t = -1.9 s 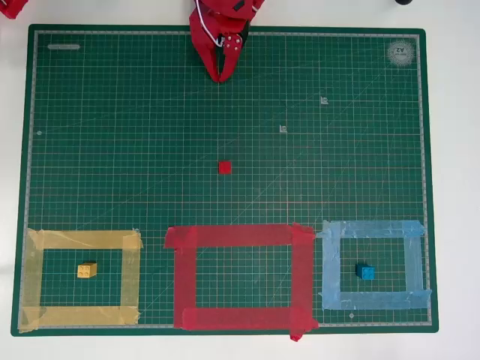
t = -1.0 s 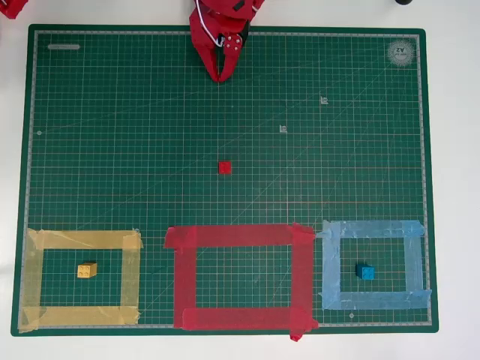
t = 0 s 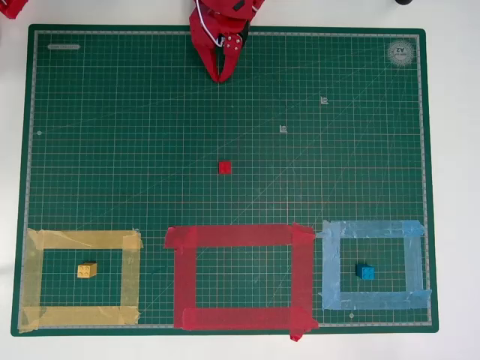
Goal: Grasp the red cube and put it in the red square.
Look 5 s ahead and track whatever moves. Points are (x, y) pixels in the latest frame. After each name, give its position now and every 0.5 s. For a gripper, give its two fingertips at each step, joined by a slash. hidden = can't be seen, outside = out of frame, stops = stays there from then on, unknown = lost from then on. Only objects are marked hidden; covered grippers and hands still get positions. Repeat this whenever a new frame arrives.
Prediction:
gripper: (219, 83)/(219, 83) (216, 71)/(216, 71) (200, 103)/(200, 103) (200, 156)/(202, 168) (219, 134)/(226, 161) (219, 153)/(225, 178) (220, 156)/(224, 181) (220, 154)/(224, 178) (224, 156)/(227, 180) (224, 162)/(227, 186) (224, 162)/(227, 181)

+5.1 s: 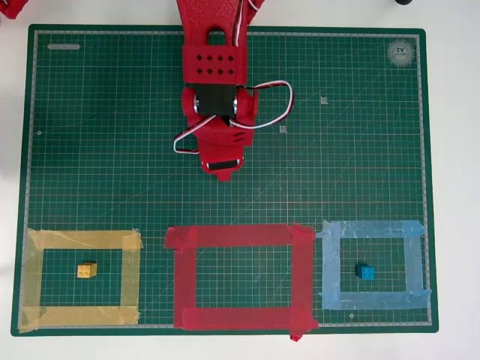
red cube brick: hidden hidden hidden hidden (162, 282) (187, 271) (211, 261) hidden hidden (227, 256) (227, 256)
gripper: (224, 162)/(226, 178) (224, 165)/(225, 173) (203, 219)/(204, 228) (153, 273)/(155, 282) (164, 284)/(173, 286) (212, 255)/(222, 255) (216, 264)/(225, 266) (216, 262)/(225, 263) (218, 250)/(226, 252) (220, 259)/(230, 261) (221, 258)/(230, 260)

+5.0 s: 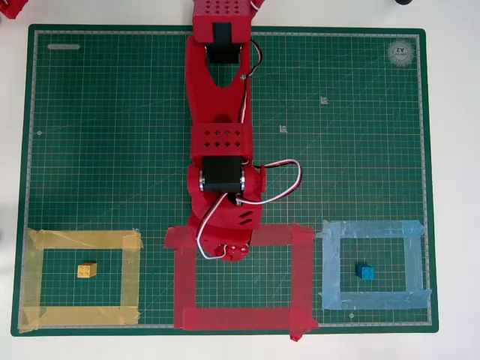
red cube brick: (227, 256) (227, 257) (222, 256) (222, 256) (222, 257) (221, 259) (218, 258) (216, 256) hidden hidden hidden
gripper: (221, 258)/(230, 260) (221, 260)/(230, 262) (217, 259)/(226, 261) (217, 259)/(227, 261) (217, 259)/(230, 262) (216, 259)/(229, 262) (213, 257)/(224, 260) (213, 251)/(222, 253) (218, 227)/(227, 230) (225, 183)/(234, 185) (228, 149)/(237, 151)

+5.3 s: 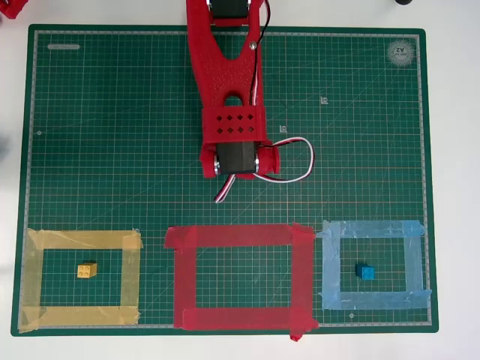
red cube brick: hidden (223, 254) (208, 283) (200, 299) (203, 294) (202, 292) (188, 292) (206, 279) (224, 267) (263, 252) (275, 250)
gripper: (230, 147)/(238, 149) (231, 201)/(241, 203) (205, 289)/(216, 293) (196, 303)/(205, 307) (209, 288)/(219, 288) (198, 284)/(208, 284) (179, 291)/(188, 292) (181, 286)/(190, 286) (209, 274)/(220, 275) (249, 254)/(263, 255) (248, 252)/(265, 254)

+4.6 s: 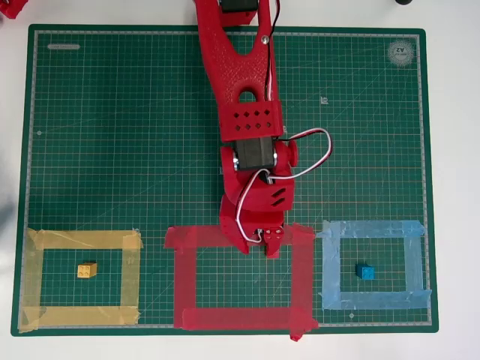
gripper: (251, 255)/(267, 256) (247, 246)/(264, 248) (263, 227)/(279, 228) (269, 234)/(271, 234) (281, 244)/(281, 244) (287, 248)/(287, 248) (280, 252)/(280, 252) (235, 188)/(235, 188) (206, 114)/(206, 114) (210, 97)/(210, 97) (215, 83)/(215, 83)

